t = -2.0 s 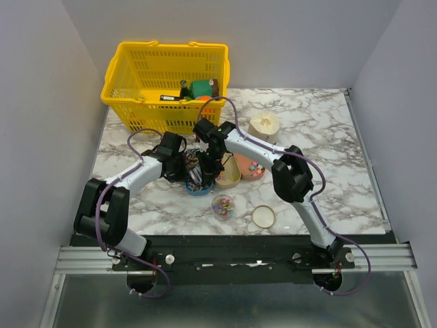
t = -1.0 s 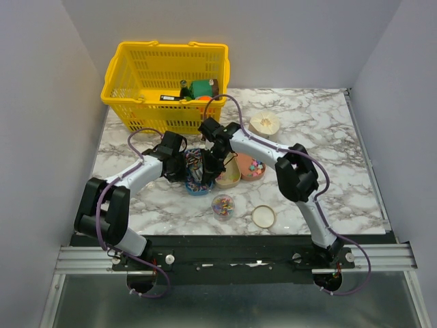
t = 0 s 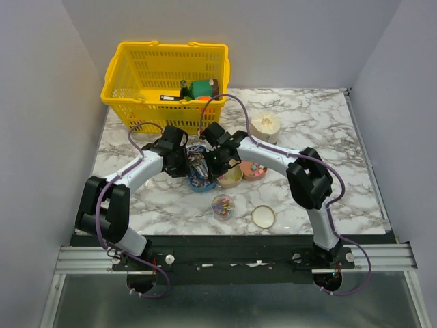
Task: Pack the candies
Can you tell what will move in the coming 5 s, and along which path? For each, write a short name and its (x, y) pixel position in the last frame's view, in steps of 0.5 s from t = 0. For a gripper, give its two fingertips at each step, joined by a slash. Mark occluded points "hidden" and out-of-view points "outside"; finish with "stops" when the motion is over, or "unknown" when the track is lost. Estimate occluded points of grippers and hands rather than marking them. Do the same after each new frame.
metal scoop: (203, 169) (206, 167) (213, 167) (224, 179) (232, 203) (235, 215) (233, 219) (230, 219) (229, 221) (236, 202) (286, 158)
robot's left gripper: (185, 175)/(190, 174) (178, 171)/(192, 168) (170, 170)/(185, 166) (164, 168)/(180, 163) (164, 166)/(180, 161) (164, 166)/(180, 161) (164, 166)/(179, 161) (163, 165)/(179, 160) (163, 165)/(179, 160) (162, 165)/(178, 160) (149, 164)/(167, 156)
robot's right gripper: (211, 179)/(212, 178) (215, 177)/(216, 176) (220, 177)/(222, 177) (235, 188)/(236, 187) (246, 216)/(247, 215) (244, 225)/(246, 224) (243, 228)/(244, 228) (237, 223)/(239, 222) (236, 225)/(237, 225) (242, 207)/(244, 208) (289, 167)/(291, 167)

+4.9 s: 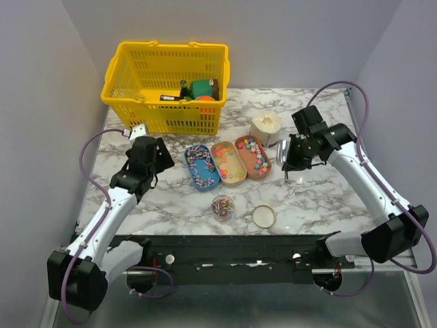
metal scoop: (283, 156) (309, 166) (309, 173) stops
gold jar lid: (263, 217) (263, 217) (263, 217) (263, 217) (263, 217) (263, 217) (263, 217) (262, 216) (257, 204) (244, 206) (235, 209)
robot's left gripper: (151, 163)/(169, 156) (139, 164)/(161, 154) (139, 165)/(161, 155) (139, 166)/(161, 156) (148, 175)/(169, 166) (164, 187)/(184, 180) (168, 188)/(188, 181) (169, 182)/(189, 175) (177, 174)/(195, 170) (205, 166)/(215, 169) (219, 172)/(220, 191)
robot's right gripper: (284, 168)/(286, 169) (306, 176)/(308, 176) (305, 185)/(307, 185) (299, 182)/(310, 188) (277, 179)/(298, 183) (255, 212)/(268, 211) (252, 220)/(261, 219) (253, 218)/(253, 218) (250, 202)/(250, 202) (241, 208)/(241, 208) (234, 210)/(234, 210)

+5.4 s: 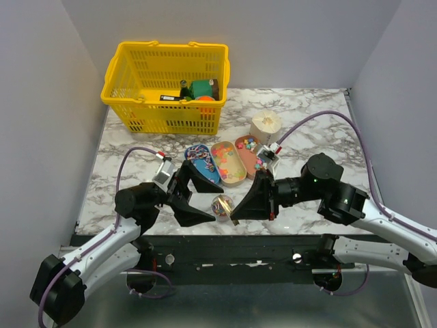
gold jar lid: (228, 211) (225, 216) (224, 219) (226, 216) (223, 208) (221, 203) (220, 203) (219, 203) (217, 204) stops
robot's left gripper: (223, 190)/(216, 216) (227, 201)/(221, 220) (226, 216)/(224, 222) (229, 211)/(228, 214) (227, 199)/(228, 201) (222, 199)/(223, 199) (216, 199)/(221, 199) (212, 200)/(219, 200) (212, 200)/(219, 201) (209, 198)/(219, 199) (205, 200)/(212, 200)
robot's right gripper: (231, 216)/(231, 215) (225, 221)/(225, 220) (225, 224)/(225, 222) (221, 214)/(223, 208) (236, 196)/(250, 191) (241, 203)/(258, 202) (238, 207)/(256, 206) (231, 209)/(249, 208) (225, 206)/(241, 206) stops

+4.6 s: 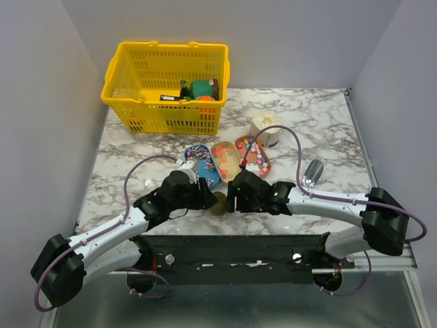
gold jar lid: (217, 204) (215, 203) (217, 205) (219, 205) (219, 205) (219, 204) (219, 202) (219, 202) (220, 203) (227, 205) (235, 205)
clear candy jar: (218, 208) (217, 207) (218, 208) (219, 208) (220, 208) (220, 207) (220, 206) (220, 206) (221, 206) (227, 208) (235, 208)
robot's left gripper: (208, 199)/(218, 199) (205, 200)/(212, 201) (207, 200)/(214, 200) (208, 200)/(215, 201) (209, 200)/(216, 201) (211, 197)/(215, 197) (211, 194)/(215, 195) (210, 194)/(215, 194) (211, 193)/(217, 193) (201, 193)/(215, 195) (203, 207)/(218, 212)
robot's right gripper: (225, 207)/(241, 206) (223, 206)/(240, 205) (224, 205)/(239, 204) (227, 205)/(238, 205) (229, 205)/(235, 205) (224, 201)/(235, 202) (223, 197)/(234, 198) (225, 197)/(232, 198) (226, 197)/(233, 199) (235, 202)/(248, 203) (242, 203)/(255, 204)

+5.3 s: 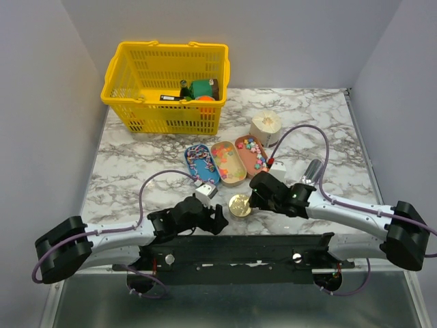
gold jar lid: (240, 205) (242, 204) (242, 205) (244, 204) (244, 203) (242, 202) (245, 202) (249, 202) (251, 202) (251, 199) (251, 197)
clear candy jar: (240, 208) (242, 207) (242, 207) (244, 206) (244, 206) (243, 205) (245, 205) (248, 205) (251, 205) (250, 202) (250, 201)
robot's left gripper: (213, 213)/(228, 222) (226, 210)/(240, 222) (231, 207)/(245, 219) (235, 206)/(247, 217) (236, 203)/(250, 217) (235, 201)/(248, 213) (235, 200)/(251, 214) (242, 202)/(255, 215) (243, 202)/(256, 215) (243, 200)/(257, 213) (243, 197)/(257, 209)
robot's right gripper: (250, 200)/(263, 201) (250, 203)/(268, 203) (247, 206)/(260, 206) (248, 199)/(261, 199) (246, 196)/(256, 197) (242, 194)/(253, 196) (246, 195)/(256, 198) (256, 201)/(267, 203) (260, 202)/(266, 203) (262, 203)/(263, 203) (260, 201)/(262, 201)

